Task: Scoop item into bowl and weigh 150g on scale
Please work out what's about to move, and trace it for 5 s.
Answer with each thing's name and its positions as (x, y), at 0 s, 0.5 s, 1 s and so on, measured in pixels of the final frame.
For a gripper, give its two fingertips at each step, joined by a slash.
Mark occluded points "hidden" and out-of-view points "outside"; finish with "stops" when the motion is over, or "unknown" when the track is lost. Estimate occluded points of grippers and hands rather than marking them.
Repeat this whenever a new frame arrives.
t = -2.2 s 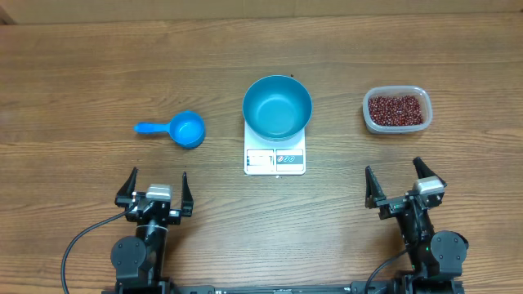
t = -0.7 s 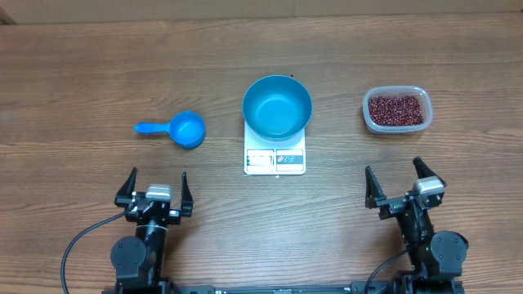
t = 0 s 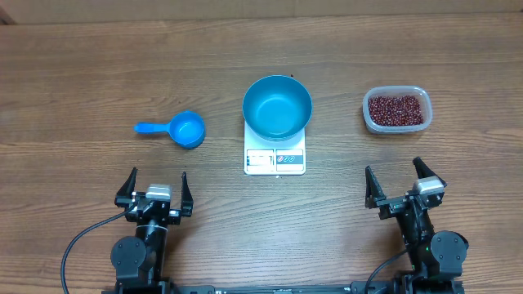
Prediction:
robot's left gripper: (138, 169)/(183, 174) (138, 169)/(183, 174) (137, 169)/(183, 173) (137, 169)/(183, 172) (138, 161)/(184, 164) (151, 131)/(192, 132) (160, 124)/(194, 121) (165, 142)/(185, 134) (167, 117)/(196, 109) (176, 107)/(197, 119) (180, 111)/(194, 122)

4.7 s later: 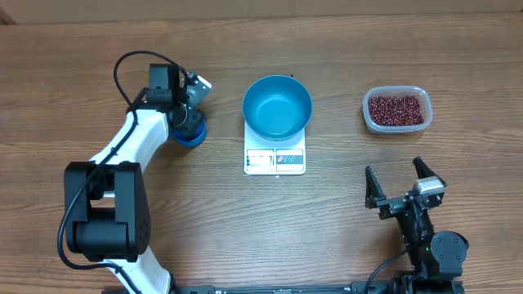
blue measuring scoop: (179, 129) (182, 130) (188, 137) (194, 145) (199, 140) (197, 140) (197, 140) (202, 137) (203, 139) (200, 133) (199, 132)
robot's left gripper: (178, 105)/(196, 118) (182, 117)/(191, 123) (181, 135)/(181, 135) (177, 166)/(185, 157) (162, 167)/(191, 144) (159, 129)/(193, 120) (177, 125)/(199, 126) (186, 122)/(191, 123) (184, 133)/(184, 133) (178, 133)/(178, 133) (173, 142)/(173, 142)

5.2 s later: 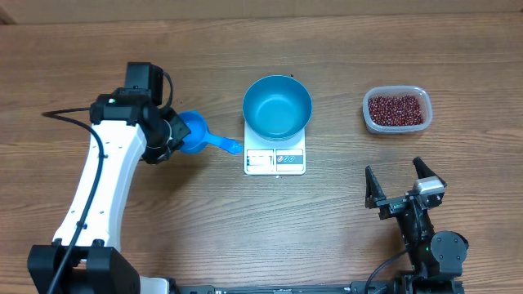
blue measuring scoop: (199, 135) (216, 125) (234, 116) (248, 109) (253, 103) (251, 107) (251, 114) (250, 120) (259, 120) (270, 117) (281, 115)
robot's left gripper: (177, 145)/(178, 145) (200, 143)/(200, 143) (215, 125)/(215, 125) (230, 120)/(231, 120) (229, 116)/(229, 115) (219, 117)/(219, 117) (218, 128)/(218, 127) (224, 134)/(224, 134) (226, 135)/(226, 135) (224, 140)/(230, 133) (219, 136)/(234, 121)
robot's right gripper: (370, 168)/(414, 159) (361, 173)/(402, 159) (336, 201)/(365, 170) (338, 179)/(352, 146) (331, 117)/(331, 109) (288, 111)/(297, 113) (263, 120)/(273, 120) (264, 122)/(268, 122) (261, 125)/(263, 125) (262, 125)/(262, 125) (279, 118)/(279, 118)

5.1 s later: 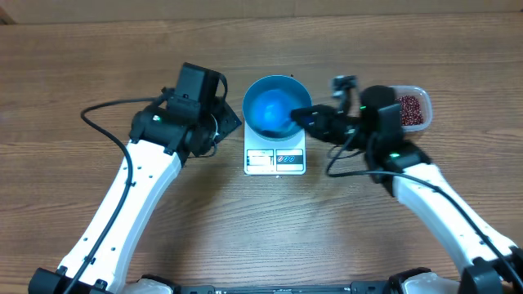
blue measuring scoop: (284, 114) (370, 91) (382, 112) stops
robot's left gripper: (214, 132)/(232, 117) (252, 129)/(264, 126) (281, 172)/(282, 172) (278, 164)/(278, 164) (274, 158)/(275, 158) (276, 156)/(277, 156) stops
robot's right gripper: (295, 114)/(295, 114) (381, 99)/(381, 99) (391, 116)/(391, 116) stops

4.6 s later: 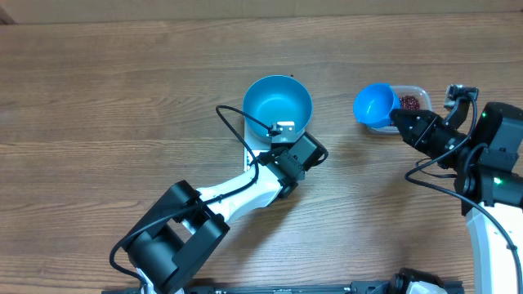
blue measuring scoop: (385, 109) (385, 109) (387, 106) (394, 96) (408, 89) (413, 88) stops
robot's left gripper: (280, 156)/(280, 156) (280, 157)/(280, 157) (288, 157)/(288, 157) (287, 160)/(288, 160) (279, 165)/(279, 165) (280, 160)/(281, 160) (279, 158)/(279, 158) (278, 155)/(278, 155) (283, 158)/(284, 158) (292, 143)/(293, 143) (290, 154)/(290, 154)
robot's right gripper: (393, 114)/(393, 114) (393, 114)/(393, 114) (395, 109)/(395, 109) (402, 100)/(402, 100) (414, 95)/(414, 95) (421, 92)/(421, 92) stops

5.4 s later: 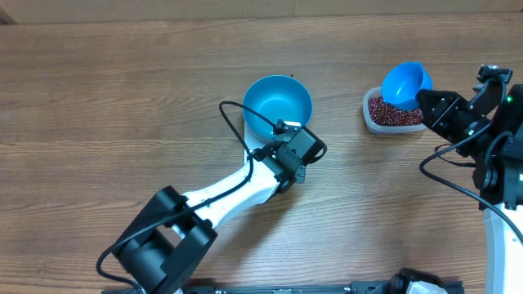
robot's left gripper: (283, 160)/(283, 160) (283, 159)/(283, 159) (281, 155)/(281, 155) (281, 155)/(281, 155) (281, 155)/(281, 155) (280, 156)/(280, 156) (285, 157)/(285, 157) (294, 143)/(294, 143) (267, 128)/(268, 128) (241, 115)/(241, 115) (243, 118)/(243, 118)

